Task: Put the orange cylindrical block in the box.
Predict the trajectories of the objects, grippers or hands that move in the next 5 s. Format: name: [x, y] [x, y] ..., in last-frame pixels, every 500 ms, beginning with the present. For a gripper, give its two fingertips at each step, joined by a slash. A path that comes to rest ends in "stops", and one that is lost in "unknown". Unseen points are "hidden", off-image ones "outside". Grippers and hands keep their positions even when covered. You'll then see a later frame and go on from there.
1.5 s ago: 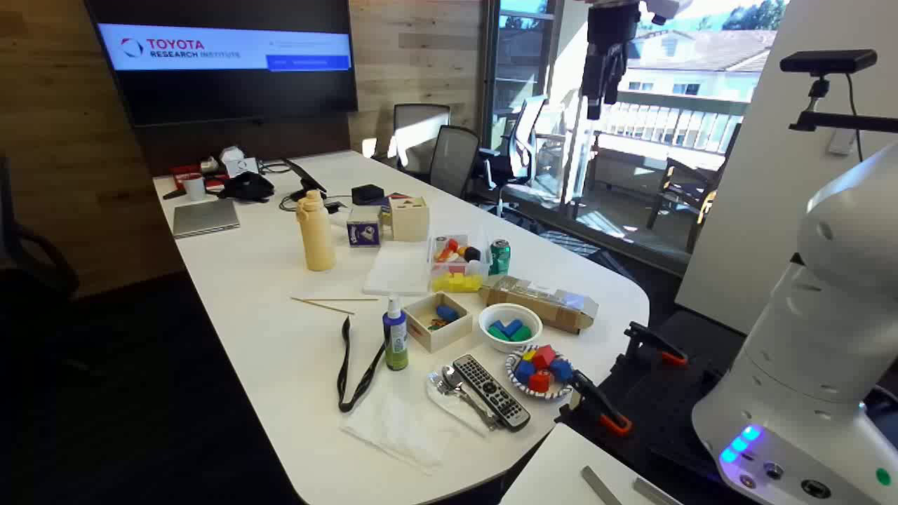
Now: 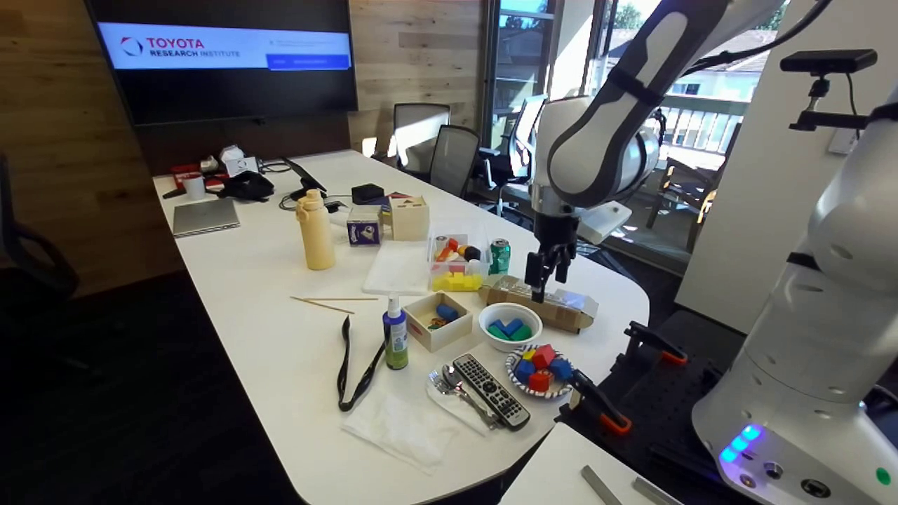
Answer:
orange-red block: [543, 356] [543, 356] [543, 356] [543, 356] [543, 356] [543, 356] [543, 358] [543, 356] [536, 334] [510, 306] [473, 300]
gripper: [559, 281]/[538, 300] [564, 320]/[544, 339] [571, 334]/[551, 355] [570, 344]/[550, 364] [561, 340]/[540, 360] [555, 344]/[534, 363] [555, 349]/[536, 367] [554, 352]/[538, 366] [552, 329]/[537, 343] [518, 294]/[501, 308] [482, 291]/[465, 305]

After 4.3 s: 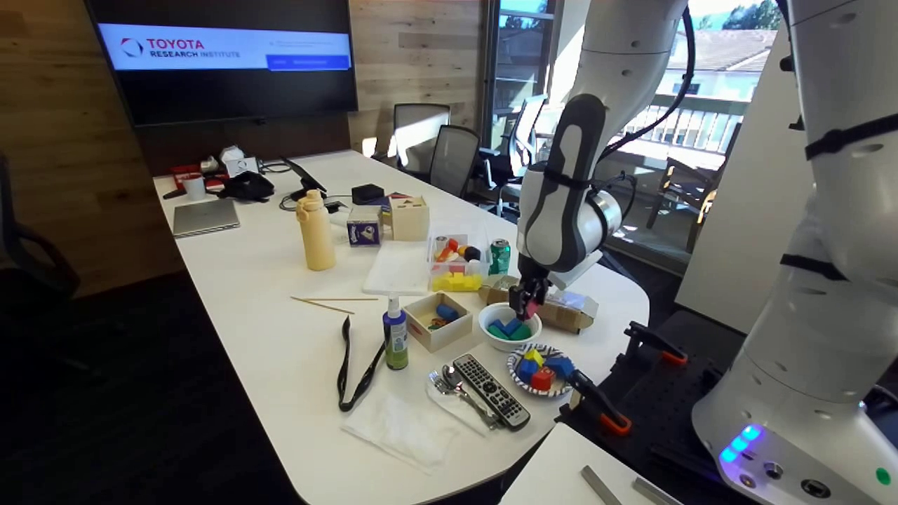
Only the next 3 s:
orange-red block: [528, 310] [489, 301] [456, 302] [437, 309] [431, 313] [427, 318] [424, 321]
gripper: [537, 303]/[521, 317] [499, 292]/[482, 306] [466, 294]/[448, 308] [448, 301]/[430, 314] [439, 301]/[417, 316] [443, 292]/[417, 308] [466, 265]/[440, 281]

